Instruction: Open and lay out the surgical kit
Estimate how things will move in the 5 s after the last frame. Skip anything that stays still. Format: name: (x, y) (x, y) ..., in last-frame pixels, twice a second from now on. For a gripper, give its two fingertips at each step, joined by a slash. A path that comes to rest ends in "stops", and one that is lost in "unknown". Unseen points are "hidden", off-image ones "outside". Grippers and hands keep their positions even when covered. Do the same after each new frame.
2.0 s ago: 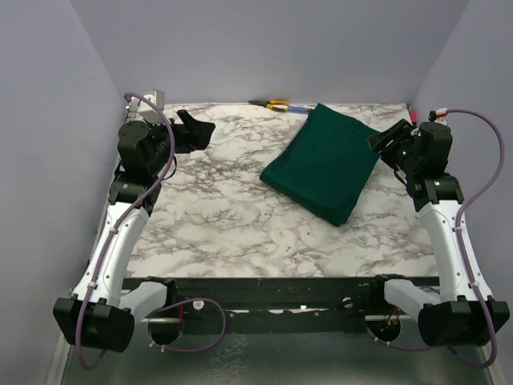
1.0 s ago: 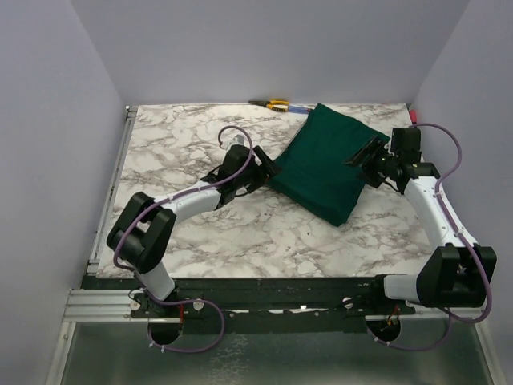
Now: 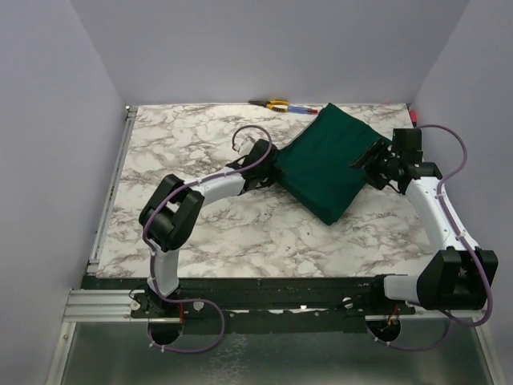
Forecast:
dark green surgical wrap cloth: (330, 163) (316, 161) (309, 159) (309, 159) (310, 154) (311, 148) stops
wire mesh instrument tray: (329, 160) (316, 158) (309, 156) (309, 156) (309, 152) (310, 146) stops
robot's left gripper: (280, 177)/(282, 175) (260, 152)/(262, 151) (244, 142)/(259, 135) (246, 155)/(260, 150) (258, 148)/(266, 143) (260, 140)/(269, 133) (241, 122)/(255, 115) (232, 134)/(247, 128) (231, 132)/(247, 127) (244, 127)/(258, 123) (280, 131)/(293, 126)
robot's right gripper: (351, 165)/(363, 177) (352, 155)/(364, 167) (351, 149)/(368, 159) (351, 149)/(363, 154) (352, 147)/(356, 149) (348, 136)/(359, 142) (362, 151)/(378, 163) (356, 168)/(364, 179) (359, 167)/(362, 171) (361, 161)/(361, 161) (343, 148)/(343, 148)

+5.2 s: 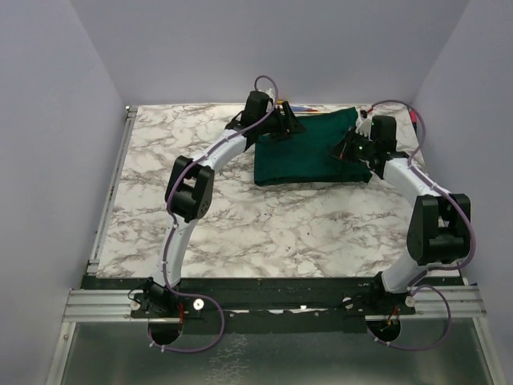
dark green surgical wrap cloth: (311, 148) (311, 148) (311, 148) (311, 148) (310, 148) (309, 148) (287, 149) (277, 150) (270, 151) stops
robot's left gripper: (292, 135)/(304, 129) (308, 144)/(316, 135) (299, 147)/(310, 139) (308, 141)/(317, 132) (309, 137)/(309, 137) (261, 129)/(261, 129) (195, 117)/(195, 117) (151, 122)/(162, 124) (134, 127)/(154, 125) (159, 169)/(173, 156) (173, 169)/(183, 156)
robot's right gripper: (329, 152)/(329, 152) (316, 168)/(316, 168) (316, 163)/(316, 163) (311, 161)/(311, 161) (312, 161)/(316, 162) (322, 146)/(335, 150) (329, 147)/(343, 153) (328, 145)/(342, 151) (328, 142)/(342, 149) (327, 147)/(341, 154) (327, 148)/(341, 155)

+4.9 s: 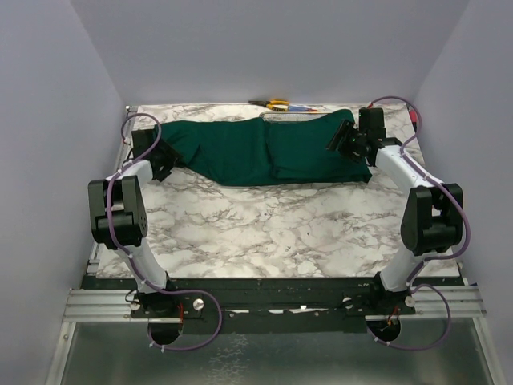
dark green surgical wrap cloth: (267, 151) (267, 151) (266, 151) (261, 151) (255, 152) (254, 152) (254, 152) (253, 153) (246, 153) (239, 153) (238, 153)
wire mesh instrument tray: (310, 146) (310, 146) (310, 146) (310, 146) (310, 146) (310, 146) (310, 146) (308, 146) (293, 146) (278, 145) (277, 145)
robot's left gripper: (171, 170)/(182, 157) (179, 161)/(184, 153) (178, 156)/(178, 156) (143, 159)/(143, 159) (119, 177)/(134, 170) (147, 163)/(162, 154) (153, 144)/(167, 136) (149, 151)/(163, 144) (133, 154)/(148, 148) (121, 149)/(136, 144) (118, 143)/(135, 138)
robot's right gripper: (327, 148)/(341, 155) (327, 149)/(341, 156) (328, 148)/(342, 154) (329, 148)/(342, 154) (329, 147)/(343, 154) (344, 143)/(358, 151) (357, 133)/(374, 141) (342, 139)/(355, 146) (329, 145)/(336, 150) (314, 146)/(321, 152) (327, 117)/(341, 125)

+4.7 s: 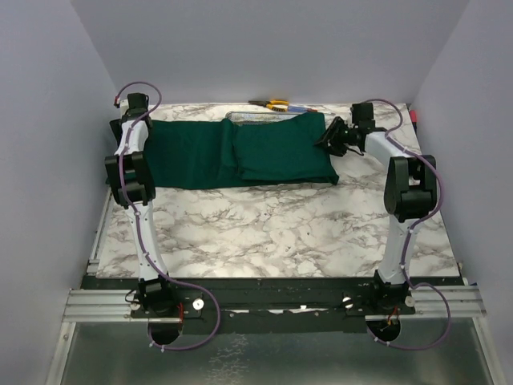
dark green surgical wrap cloth: (238, 153) (238, 153) (238, 153) (238, 153) (238, 153) (238, 153) (243, 154) (253, 155) (269, 154) (284, 154) (286, 154)
robot's left gripper: (119, 150)/(134, 146) (122, 129)/(139, 123) (151, 162)/(163, 154) (144, 167)/(156, 160) (142, 169)/(154, 162) (142, 169)/(154, 162) (143, 169)/(155, 162) (144, 168)/(156, 161) (144, 166)/(157, 159) stops
robot's right gripper: (315, 144)/(322, 150) (322, 114)/(338, 121) (245, 146)/(261, 140) (228, 174)/(243, 161) (241, 173)/(245, 169) (245, 160)/(245, 160) (301, 146)/(301, 146) (380, 177)/(380, 177) (395, 171)/(395, 171) (429, 174)/(429, 174) (428, 169)/(442, 169)

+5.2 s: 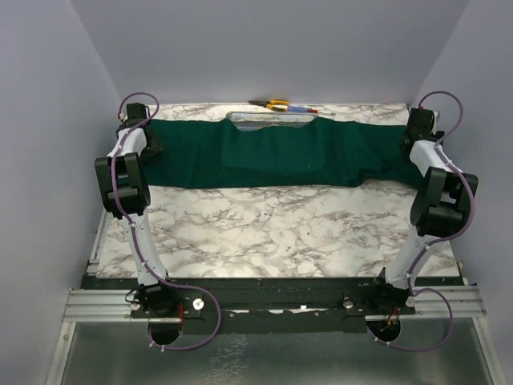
robot's left gripper: (144, 162)/(156, 155) (142, 164)/(155, 158) (139, 164)/(151, 158) (135, 162)/(148, 156) (131, 145)/(144, 139) (140, 139)/(153, 131) (141, 129)/(156, 121) (144, 132)/(157, 125) (144, 137)/(157, 130) (144, 144)/(157, 138) (143, 145)/(156, 139)
robot's right gripper: (421, 161)/(437, 162) (390, 163)/(392, 164) (391, 178)/(393, 179) (399, 175)/(404, 177) (402, 141)/(416, 147) (390, 143)/(408, 152) (387, 118)/(401, 128) (386, 122)/(396, 128) (378, 127)/(390, 132) (380, 128)/(383, 129) (381, 129)/(382, 129)

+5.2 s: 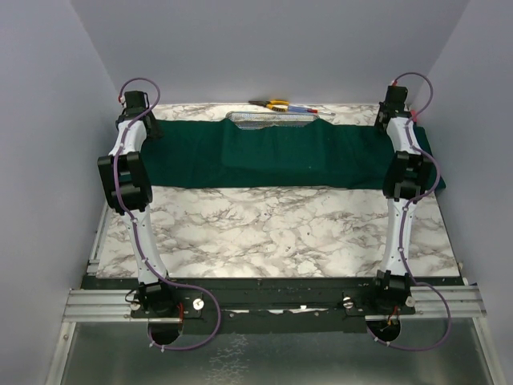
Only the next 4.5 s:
robot's right gripper: (382, 127)/(383, 127) (382, 123)/(387, 124) (379, 126)/(385, 128) (381, 129)/(381, 129) (384, 125)/(384, 125) (388, 146)/(388, 146) (386, 151)/(388, 152) (382, 118)/(396, 125) (395, 120)/(410, 126) (395, 123)/(404, 127)

